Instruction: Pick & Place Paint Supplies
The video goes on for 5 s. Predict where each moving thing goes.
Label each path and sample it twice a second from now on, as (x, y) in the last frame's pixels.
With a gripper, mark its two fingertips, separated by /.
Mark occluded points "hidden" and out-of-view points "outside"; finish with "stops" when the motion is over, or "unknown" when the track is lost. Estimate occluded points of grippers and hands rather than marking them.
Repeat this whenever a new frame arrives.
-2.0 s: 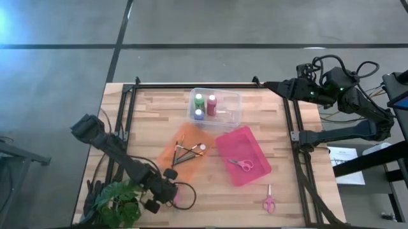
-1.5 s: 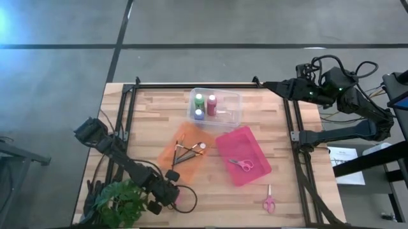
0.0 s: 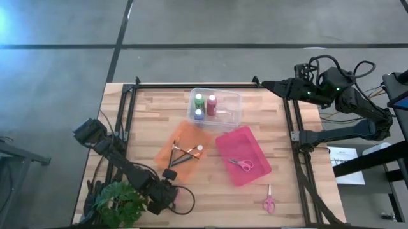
pink scissors: (175, 199) (175, 199) (175, 200) (175, 200) (175, 200) (175, 203) (176, 206) (184, 197) (211, 156) (234, 141) (240, 147)
robot's left gripper: (172, 192)/(170, 196) (172, 191)/(170, 195) (174, 193)/(173, 197) (173, 198)/(171, 203) (171, 198)/(169, 202) (171, 203)/(170, 203) (171, 208)/(171, 208) (179, 199)/(179, 199) (200, 153)/(200, 153) (228, 138)/(228, 138) (234, 148)/(233, 150)
robot's right gripper: (263, 83)/(262, 84) (263, 83)/(261, 84) (263, 83)/(262, 84) (263, 83)/(261, 84) (263, 83)/(261, 84) (263, 83)/(262, 85) (263, 84)/(261, 85) (263, 85)/(262, 86) (270, 87)/(268, 86) (269, 91)/(269, 89) (268, 93)/(268, 91)

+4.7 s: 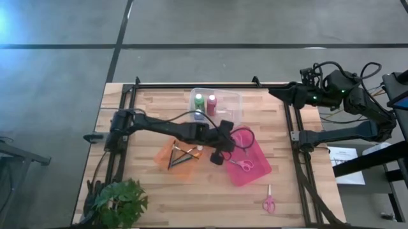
pink scissors: (242, 144) (239, 149) (237, 153) stops
robot's left gripper: (234, 144)/(234, 144) (234, 148)/(233, 151) (223, 121)/(223, 125) (200, 92)/(201, 96) (200, 99)/(201, 103) stops
robot's right gripper: (269, 92)/(268, 89) (266, 93)/(267, 90) (261, 129)/(265, 124) (266, 191)/(274, 188) (271, 201)/(282, 199) (275, 203)/(281, 200) (270, 208)/(276, 205) (268, 206)/(274, 204) (272, 203)/(278, 201) stops

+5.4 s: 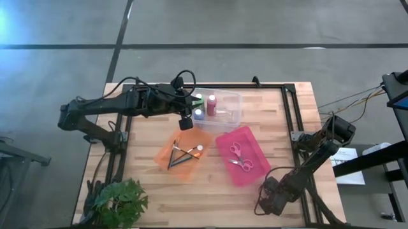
pink scissors: hidden (267, 200) (273, 214) (253, 179) (240, 158) (238, 156) stops
robot's left gripper: (201, 99)/(202, 103) (201, 99)/(201, 103) (200, 99)/(201, 103) (196, 103)/(197, 107) (186, 107)/(187, 111) (185, 114)/(186, 118) (175, 119)/(177, 122) (164, 137)/(164, 138) (163, 141)/(163, 141) (171, 138)/(172, 138) (179, 135)/(179, 135)
robot's right gripper: (276, 203)/(277, 203) (274, 206)/(274, 206) (277, 222)/(277, 222) (248, 167)/(248, 167) (250, 161)/(250, 161) (249, 158)/(250, 157) (247, 158)/(251, 153) (246, 145)/(250, 142) (250, 143)/(255, 140) stops

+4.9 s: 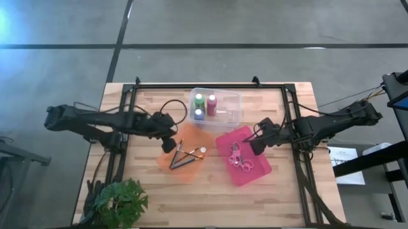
robot's left gripper: (175, 133)/(175, 134) (180, 137)/(180, 137) (169, 133)/(169, 134) (161, 131)/(161, 132) stops
robot's right gripper: (250, 142)/(255, 139) (251, 139)/(256, 136) (251, 139)/(255, 137) (249, 138)/(253, 136) (246, 139)/(250, 135) (233, 131)/(235, 126) (227, 133)/(226, 126) (255, 132)/(255, 125) (260, 133)/(260, 126) (257, 137)/(257, 130) (258, 140)/(257, 133)

